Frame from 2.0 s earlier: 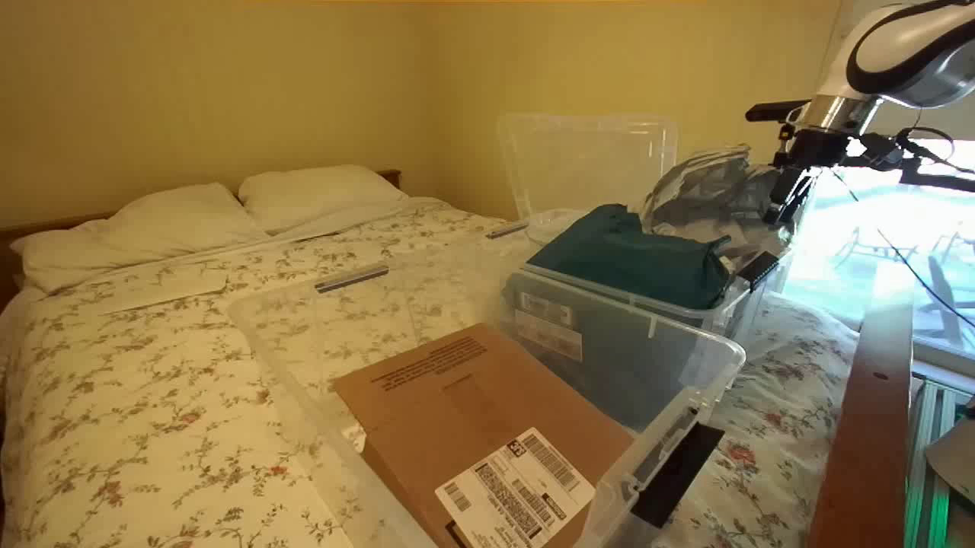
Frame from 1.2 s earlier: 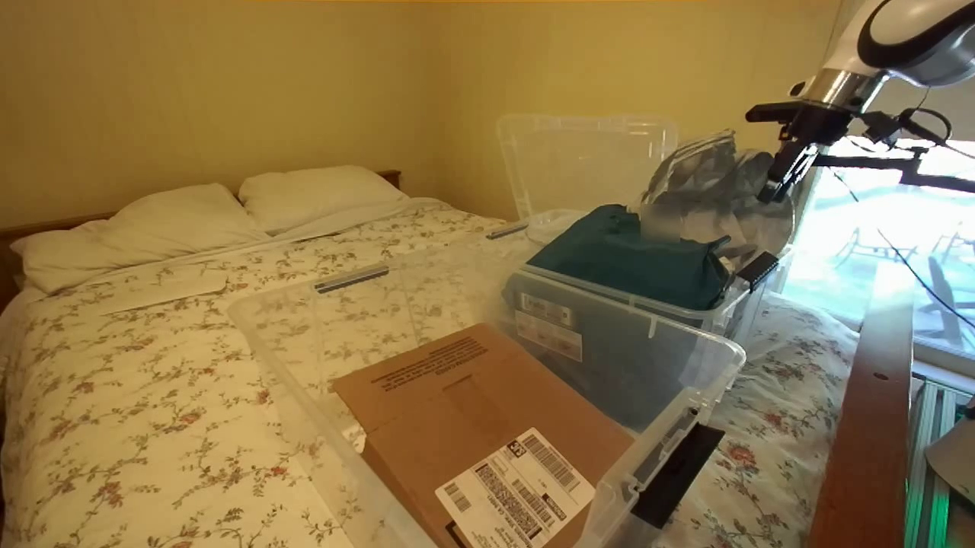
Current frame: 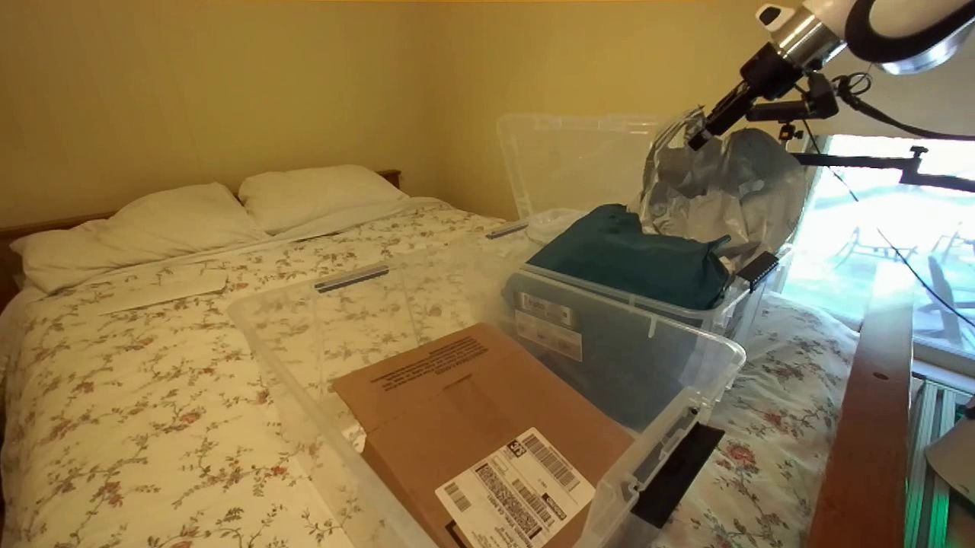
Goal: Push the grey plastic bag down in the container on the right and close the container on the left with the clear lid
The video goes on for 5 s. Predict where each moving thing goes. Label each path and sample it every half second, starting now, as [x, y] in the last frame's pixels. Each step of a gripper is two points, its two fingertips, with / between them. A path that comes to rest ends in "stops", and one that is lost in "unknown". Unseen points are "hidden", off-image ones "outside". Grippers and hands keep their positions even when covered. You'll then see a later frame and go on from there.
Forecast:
grey plastic bag: [722, 193] [722, 193] [714, 203] [706, 213] [696, 222] [684, 230] [672, 238] [661, 244] [665, 244] [671, 240] [672, 238]
gripper: [698, 133]/[691, 147] [693, 158]/[684, 179] [690, 197]/[693, 207] [664, 215]/[664, 216] [634, 258]/[634, 258] [625, 287]/[626, 287] [585, 260]/[585, 261] [578, 282]/[578, 282] [584, 284]/[582, 291] [588, 221]/[583, 240] [608, 160]/[596, 197]

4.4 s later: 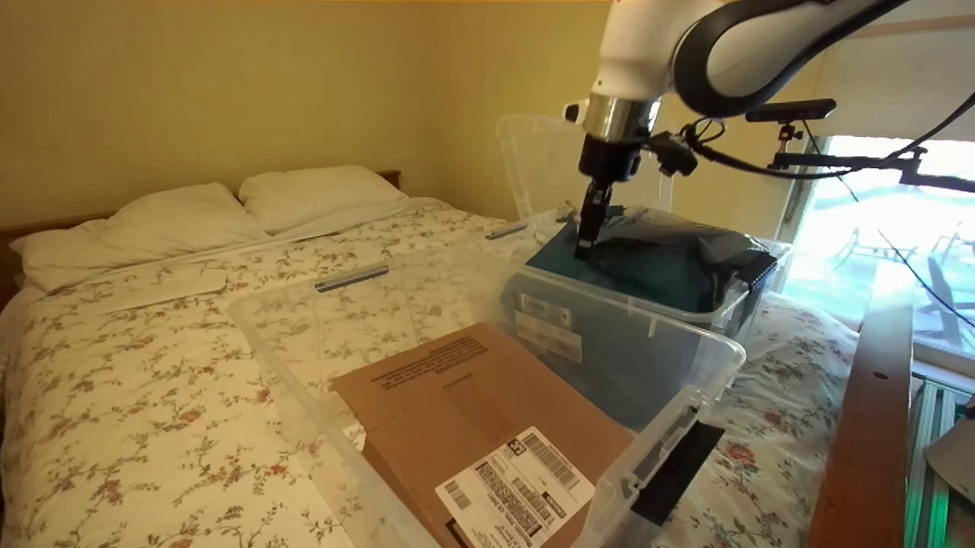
gripper: [585, 242]/[580, 258] [608, 161]/[597, 194] [610, 213]/[600, 254] [598, 214]/[582, 250] [620, 124]/[594, 160] [611, 124]/[585, 157] [578, 74]/[553, 114] [580, 43]/[559, 86] [575, 63]/[560, 104] [577, 98]/[576, 132] [575, 123]/[576, 149]

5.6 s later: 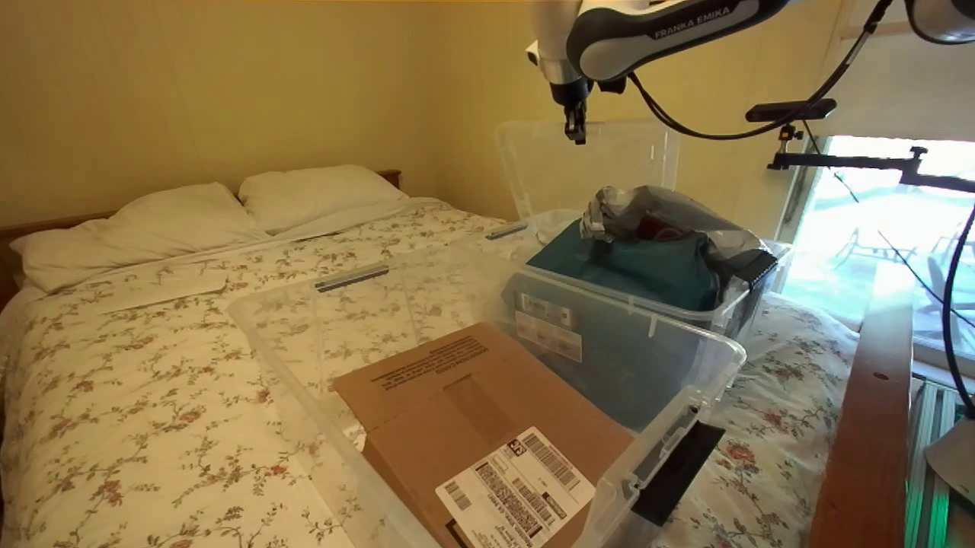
clear plastic lid: [590, 196] [590, 156] [591, 116] [590, 80] [574, 86] [530, 52] [492, 85] [454, 118] [456, 124] [424, 92] [404, 82]
gripper: [582, 135]/[581, 141] [580, 100]/[577, 104] [583, 1]/[579, 5] outside outside outside outside outside outside outside outside

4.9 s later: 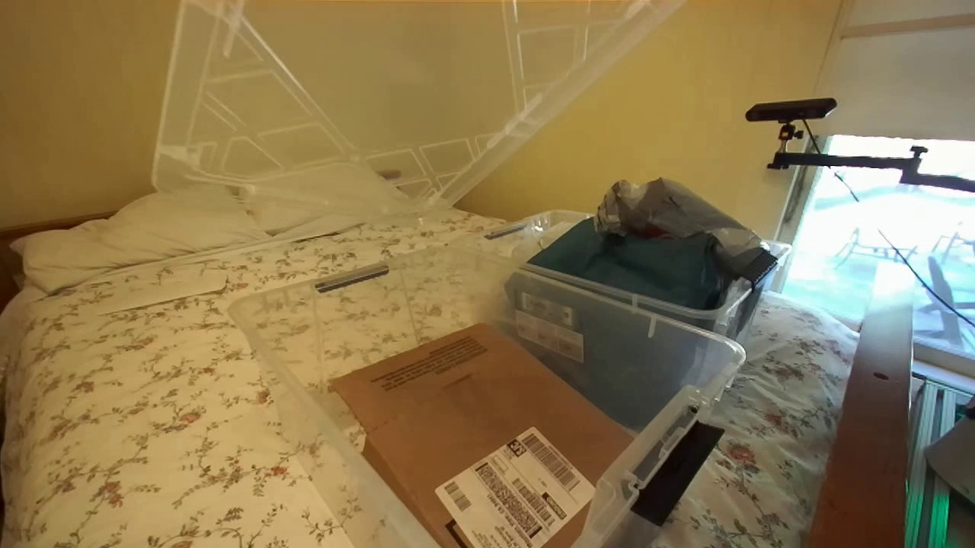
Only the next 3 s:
clear plastic lid: [399, 79] [432, 99] [451, 126] [435, 168] [477, 257] [489, 296] [479, 333]
gripper: outside outside [530, 24]/[531, 37] [552, 77]/[555, 91] [596, 226]/[600, 236] [608, 271]/[619, 286] [644, 303]/[699, 346]

